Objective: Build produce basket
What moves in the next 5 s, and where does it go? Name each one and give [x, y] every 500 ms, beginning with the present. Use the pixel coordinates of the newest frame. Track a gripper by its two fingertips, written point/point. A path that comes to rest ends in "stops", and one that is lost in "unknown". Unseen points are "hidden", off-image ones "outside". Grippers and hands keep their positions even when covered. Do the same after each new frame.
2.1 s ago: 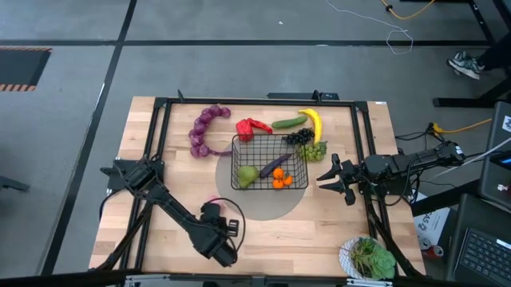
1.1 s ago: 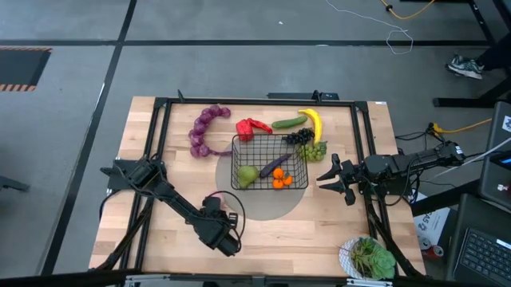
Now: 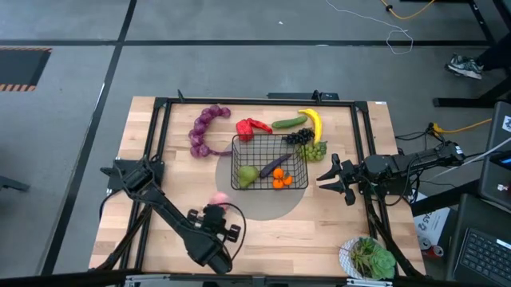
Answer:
pink peach: [220, 202] [241, 173] [265, 158] [278, 157] [286, 155] [289, 156] [289, 159] [288, 161] stops
robot's left gripper: [221, 212]/[221, 212] [245, 190]/[245, 190] [261, 153]/[261, 153] [263, 153]/[267, 157] [263, 162]/[267, 166] [248, 153]/[251, 158] [217, 121]/[221, 126] [198, 122]/[202, 125] [210, 138]/[213, 142] [210, 149]/[212, 153] [208, 156]/[209, 161]
robot's right gripper: [319, 187]/[317, 181] [319, 187]/[317, 181] [319, 187]/[317, 181] [319, 187]/[317, 181] [319, 187]/[317, 181] [318, 177]/[317, 170] [320, 167]/[320, 160] [343, 136]/[346, 129] [347, 128]/[351, 121] [342, 130]/[346, 123] [342, 130]/[345, 124]

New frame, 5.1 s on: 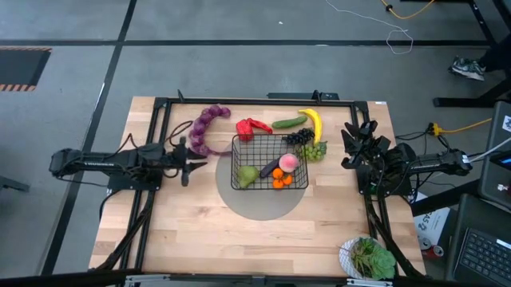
robot's right gripper: [342, 130]/[345, 124] [341, 115]/[345, 109] [330, 90]/[337, 85] [324, 103]/[330, 100] [308, 113]/[314, 110] [304, 115]/[311, 113] [314, 120]/[325, 119] stops

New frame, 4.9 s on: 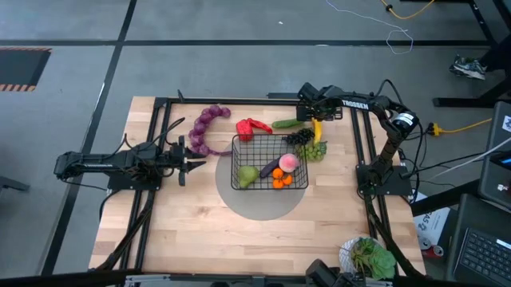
yellow banana: [315, 124] [315, 124] [315, 124] [315, 124] [316, 124] [316, 124] [317, 124] [303, 116] [286, 105] [269, 94] [261, 121]
robot's right gripper: [311, 119]/[322, 119] [311, 120]/[323, 120] [310, 120]/[322, 120] [308, 123]/[319, 123] [307, 126]/[318, 128] [306, 125]/[317, 125] [312, 134]/[323, 135] [312, 134]/[318, 134] [303, 113]/[308, 112] [278, 101]/[282, 99] [269, 127]/[271, 123]

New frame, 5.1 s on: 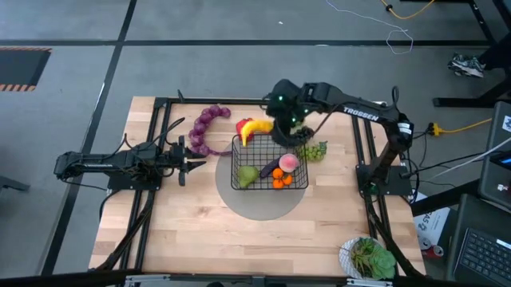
yellow banana: [260, 128] [259, 137] [257, 146] [257, 146] [258, 150] [260, 158] [262, 157] stops
robot's right gripper: [270, 133]/[272, 129] [272, 147]/[273, 141] [270, 150]/[272, 142] [270, 150]/[272, 142] [271, 150]/[272, 142] [275, 155]/[276, 144] [282, 157]/[285, 146] [309, 142]/[314, 130] [321, 138]/[331, 130] [310, 158]/[318, 151] [318, 153]/[329, 148]

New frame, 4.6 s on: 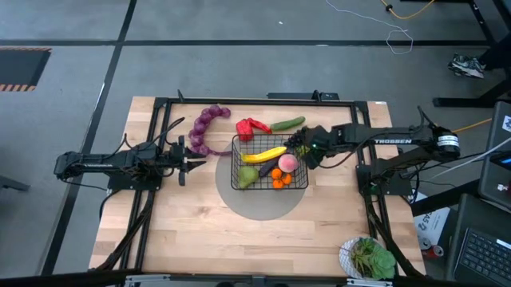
green grape bunch: [312, 151] hidden hidden hidden [316, 143] [300, 112] [284, 126] [277, 136] [278, 134] [275, 154] [275, 158]
robot's right gripper: [312, 155]/[321, 148] [319, 152]/[329, 148] [319, 149]/[329, 146] [322, 148]/[323, 148] [324, 130]/[324, 130] [311, 103]/[312, 103] [280, 119]/[280, 119] [277, 125]/[277, 125] [276, 126]/[276, 125] [274, 146]/[273, 144] [273, 147]/[273, 145]

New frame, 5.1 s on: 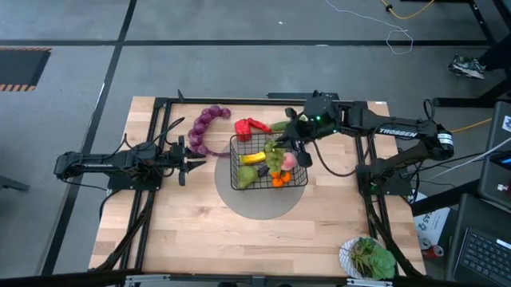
green grape bunch: [275, 157] [265, 163] [254, 162] stops
green cucumber: [287, 124] [287, 124] [287, 124] [287, 124] [287, 124] [287, 124] [287, 124] [287, 124] [287, 122] [313, 114] [311, 115]
robot's right gripper: [273, 147]/[273, 145] [274, 152]/[272, 141] [275, 122]/[279, 112] [297, 93]/[305, 89] [292, 104]/[300, 102] [279, 115]/[285, 112] [288, 124]/[293, 119] [289, 123]/[295, 118] [292, 123]/[298, 119] [311, 124]/[319, 120] [307, 114]/[314, 111]

